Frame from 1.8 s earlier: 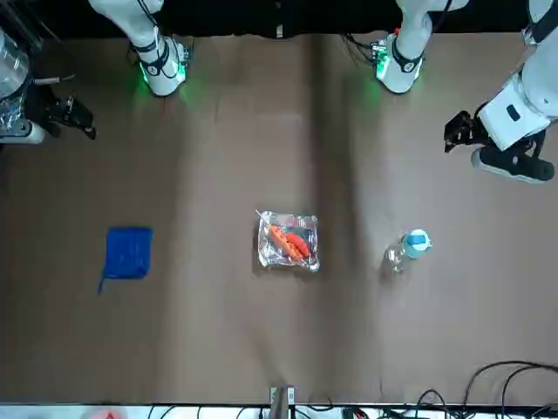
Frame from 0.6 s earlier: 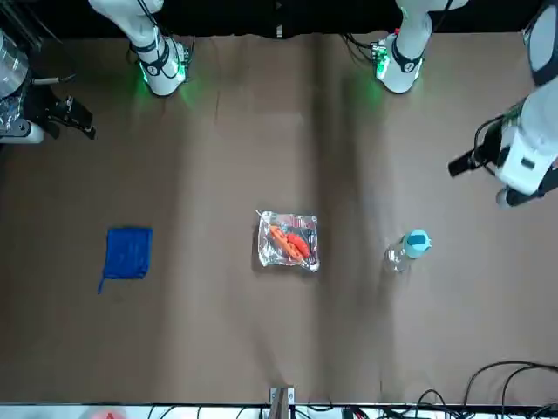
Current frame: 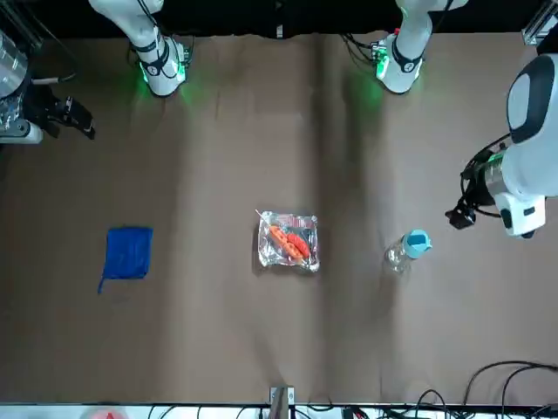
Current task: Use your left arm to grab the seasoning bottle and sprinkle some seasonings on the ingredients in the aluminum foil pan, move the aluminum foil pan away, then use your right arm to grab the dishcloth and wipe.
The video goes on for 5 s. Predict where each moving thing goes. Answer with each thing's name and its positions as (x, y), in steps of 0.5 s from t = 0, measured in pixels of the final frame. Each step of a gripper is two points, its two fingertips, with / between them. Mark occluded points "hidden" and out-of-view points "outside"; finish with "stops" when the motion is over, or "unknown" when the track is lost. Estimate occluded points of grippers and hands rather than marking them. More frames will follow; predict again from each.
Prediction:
clear seasoning bottle with light blue cap: (406, 251) (406, 251) (406, 251) (406, 251) (406, 251) (406, 251) (407, 250) (407, 250) (408, 251) (405, 249) (389, 236)
right gripper: (456, 227)/(446, 214) (452, 247)/(450, 203) (444, 258)/(439, 218) (435, 264)/(428, 226) (428, 269)/(418, 233) (424, 267)/(414, 233) (421, 262)/(412, 235) (418, 259)/(410, 238) (419, 259)/(410, 239) (417, 257)/(407, 236) (402, 245)/(389, 224)

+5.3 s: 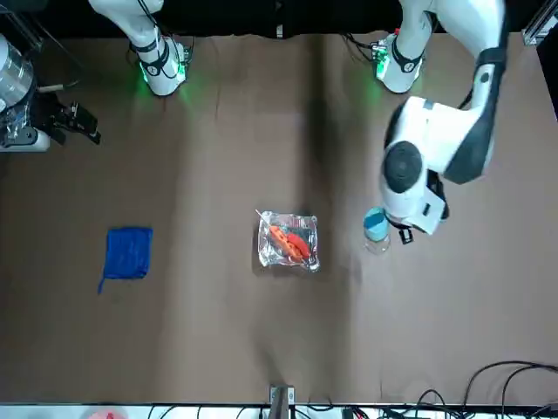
clear seasoning bottle with light blue cap: (377, 231) (359, 234) (343, 239) (339, 237) (342, 235) (347, 234) (346, 229) (343, 221) (366, 202) (400, 182) (408, 215)
right gripper: (390, 241)/(373, 222) (369, 240)/(358, 220) (350, 243)/(346, 222) (340, 241)/(346, 220) (338, 239)/(350, 220) (340, 238)/(354, 220) (340, 234)/(354, 215) (341, 227)/(351, 206) (372, 210)/(374, 186) (416, 192)/(408, 165) (422, 225)/(413, 200)

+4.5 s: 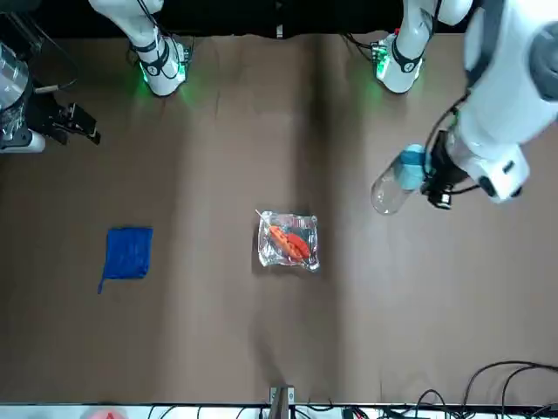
clear seasoning bottle with light blue cap: (399, 180) (407, 213) (413, 242) (409, 243) stops
right gripper: (416, 189)/(408, 162) (422, 223)/(413, 197) (426, 252)/(416, 228) (421, 253)/(411, 231) (416, 254)/(405, 233) (419, 258)/(414, 230) (422, 263)/(422, 227) (429, 251)/(435, 213) (409, 234)/(417, 207) (361, 227)/(363, 215) (333, 230)/(333, 219)

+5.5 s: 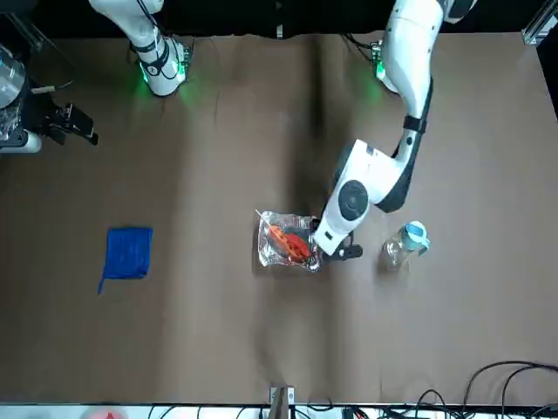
aluminum foil pan with food: (289, 241) (289, 241) (289, 241) (290, 240) (288, 239) (281, 218) (280, 173) (282, 140) (283, 136) stops
left gripper: (96, 144)/(98, 138) (96, 144)/(98, 138) (96, 144)/(98, 138) (96, 144)/(98, 138) (97, 144)/(99, 138) (97, 144)/(99, 138) (97, 144)/(99, 138) (100, 152)/(101, 146) (119, 195)/(120, 188) (140, 234)/(140, 227) (137, 243)/(137, 232)
right gripper: (312, 237)/(312, 223) (305, 243)/(304, 230) (303, 244)/(302, 232) (305, 242)/(304, 235) (303, 240)/(303, 234) (297, 220)/(297, 213) (295, 176)/(295, 170) (298, 144)/(298, 138) (298, 141)/(299, 133) (298, 142)/(299, 131) (304, 158)/(304, 144)

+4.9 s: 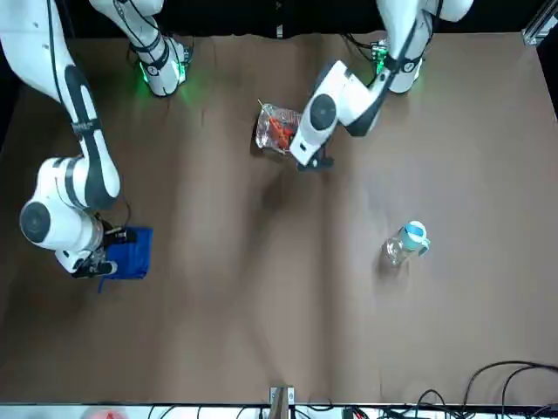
blue dishcloth: (127, 253) (127, 253) (127, 253) (127, 253) (130, 253) (149, 248) (195, 231) (242, 214) (268, 208) (269, 217) (280, 223)
left gripper: (136, 241)/(136, 231) (140, 247)/(140, 235) (139, 257)/(139, 242) (138, 256)/(138, 246) (138, 253)/(138, 248) (153, 248)/(153, 243) (201, 230)/(200, 226) (249, 212)/(248, 208) (277, 204)/(275, 200) (279, 210)/(276, 206) (288, 216)/(285, 212)
right gripper: (299, 147)/(299, 133) (316, 188)/(318, 174) (349, 207)/(350, 194) (386, 215)/(386, 201) (417, 207)/(415, 192) (440, 183)/(438, 165) (442, 177)/(440, 158) (444, 172)/(442, 152) stops

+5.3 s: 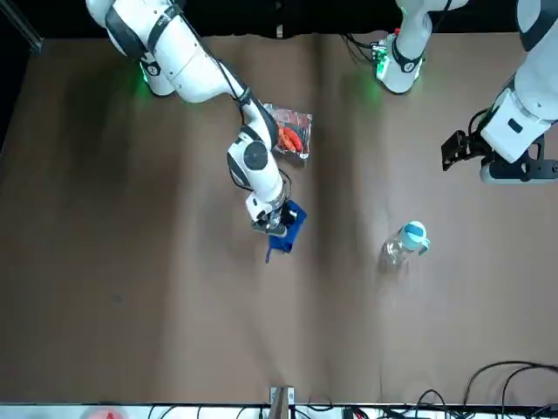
blue dishcloth: (286, 227) (274, 229) (255, 234) (261, 229) (283, 220) (274, 219) (248, 225) (260, 227) (286, 211) (270, 221) (253, 232)
left gripper: (293, 219)/(290, 215) (282, 223)/(280, 218) (264, 231)/(262, 227) (271, 226)/(268, 222) (291, 213)/(289, 209) (284, 213)/(281, 208) (259, 223)/(257, 219) (269, 224)/(267, 220) (296, 204)/(293, 200) (279, 217)/(277, 213) (263, 230)/(260, 226)

